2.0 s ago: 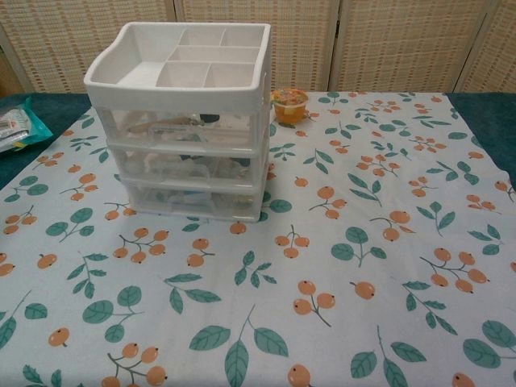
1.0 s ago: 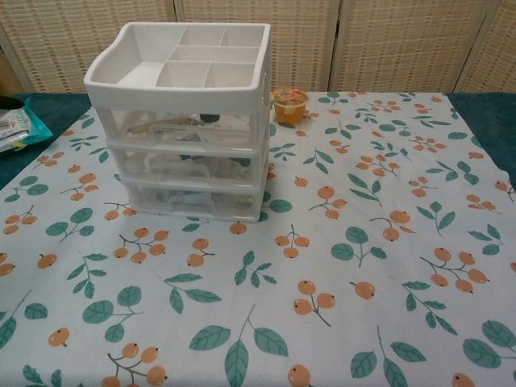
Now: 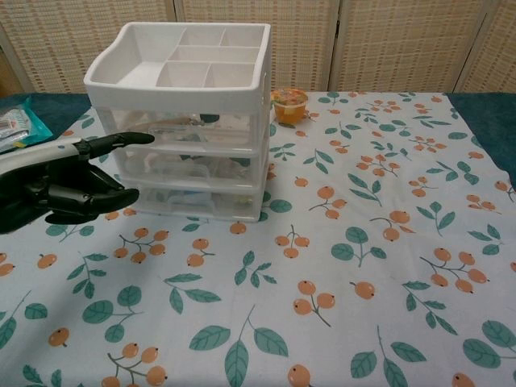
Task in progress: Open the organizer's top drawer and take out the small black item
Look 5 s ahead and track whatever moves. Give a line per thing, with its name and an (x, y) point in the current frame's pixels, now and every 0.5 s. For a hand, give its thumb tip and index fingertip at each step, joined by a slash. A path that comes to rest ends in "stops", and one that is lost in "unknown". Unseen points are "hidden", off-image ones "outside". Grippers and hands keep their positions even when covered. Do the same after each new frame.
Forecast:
small black cap: (210, 116) (210, 116) (210, 116) (210, 115) (210, 115) (209, 118) (207, 123) (204, 128) stops
clear plastic drawer: (187, 109) (187, 109) (187, 109) (187, 108) (187, 108) (186, 110) (184, 116) (181, 122) stops
beige pen: (160, 125) (160, 125) (160, 125) (160, 124) (160, 124) (158, 126) (156, 132) (152, 139) stops
silver beaded clip: (177, 126) (177, 126) (177, 126) (177, 125) (177, 124) (176, 127) (173, 134) (170, 140) stops
five-fingered robot hand: (138, 193)/(153, 139) (168, 190)/(178, 139) (182, 186)/(189, 139) (188, 179)/(199, 139) (188, 168)/(201, 138) (185, 169)/(201, 143) (181, 179)/(200, 151) (169, 195)/(189, 156) (120, 194)/(148, 158) (99, 161)/(127, 107) (118, 169)/(150, 129)

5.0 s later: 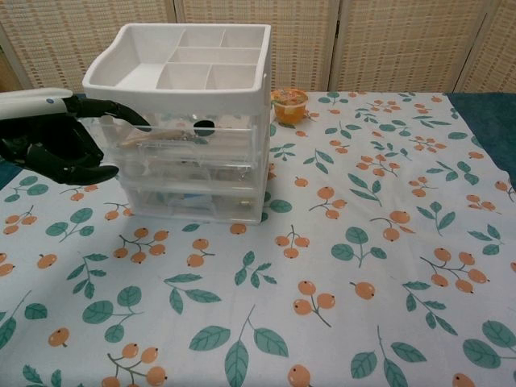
small black cap: (204, 128) (202, 135) (201, 144) (202, 150) (205, 156) (209, 160) (216, 163) (213, 166) (214, 172) stops
clear plastic drawer: (181, 122) (179, 131) (178, 141) (178, 147) (180, 153) (184, 157) (191, 160) (187, 163) (188, 168) stops
white plastic organizer: (187, 122) (187, 122) (187, 122) (189, 124) (192, 126) (195, 127) stops
beige pen: (152, 139) (147, 150) (143, 160) (143, 166) (143, 171) (147, 177) (154, 181) (151, 185) (150, 189) (150, 188) (150, 197)
silver beaded clip: (170, 140) (166, 150) (163, 161) (165, 169) (167, 175) (172, 181) (180, 187) (174, 190) (176, 198) (173, 194) (173, 199)
five-fingered robot hand: (118, 169)/(150, 129) (120, 172)/(149, 149) (114, 188)/(146, 166) (109, 194)/(146, 173) (106, 200)/(145, 179) (111, 210)/(150, 187) (119, 218)/(159, 191) (109, 223)/(156, 189) (109, 227)/(154, 197) (95, 199)/(147, 160) (86, 149)/(128, 121)

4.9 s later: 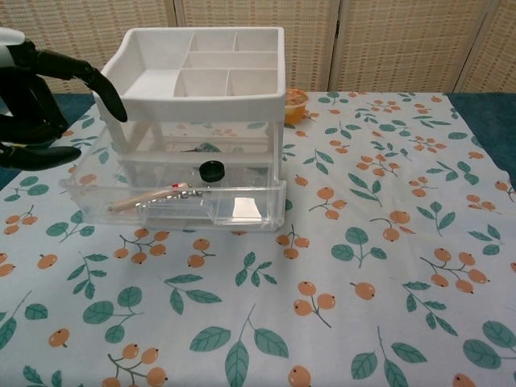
small black cap: (212, 172) (212, 172) (212, 172) (211, 170) (211, 170) (210, 171) (210, 170) (209, 169) (193, 176) (178, 175) (175, 175)
five-fingered robot hand: (81, 152)/(124, 121) (108, 141)/(143, 122) (130, 159)/(176, 137) (151, 168)/(200, 148) (159, 153)/(206, 159) (155, 152)/(206, 166) (158, 155)/(206, 168) (161, 158)/(205, 170) (152, 158)/(188, 175) (141, 152)/(176, 174) (152, 141)/(186, 156)

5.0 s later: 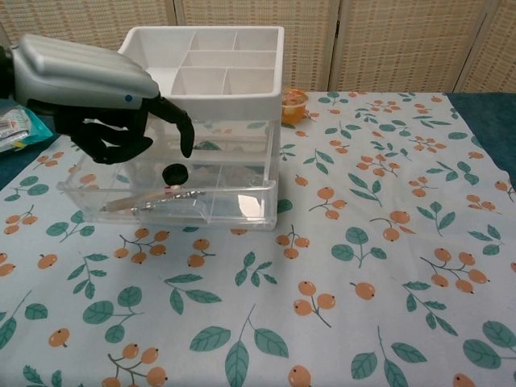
small black cap: (175, 175) (176, 173) (174, 171) (172, 169) (170, 168) (169, 168) (170, 168) (173, 165) (164, 149) (106, 118) (13, 123)
beige pen: (143, 199) (143, 198) (141, 195) (139, 193) (139, 193) (138, 191) (139, 190) stops
silver beaded clip: (167, 201) (167, 199) (165, 196) (162, 194) (161, 193) (160, 193) (160, 193) (160, 196) stops
five-fingered robot hand: (152, 141)/(186, 156) (153, 181)/(198, 154) (153, 180)/(196, 156) (153, 179)/(191, 159) (153, 179)/(186, 162) (156, 177)/(183, 163) (160, 175)/(183, 163) (163, 173)/(185, 159) (155, 159)/(177, 142) (98, 128)/(116, 110) (6, 132)/(22, 114)

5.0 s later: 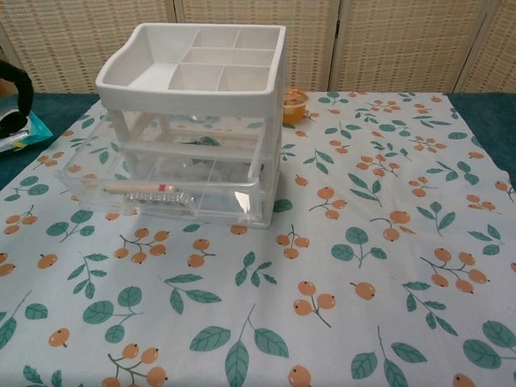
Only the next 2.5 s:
small black cap: (13, 123) (22, 200) (52, 255) (74, 282) stops
five-fingered robot hand: (6, 132)/(22, 114) (15, 211)/(33, 192) (38, 242)/(67, 218) (42, 243)/(80, 212) (0, 211)/(32, 181) outside

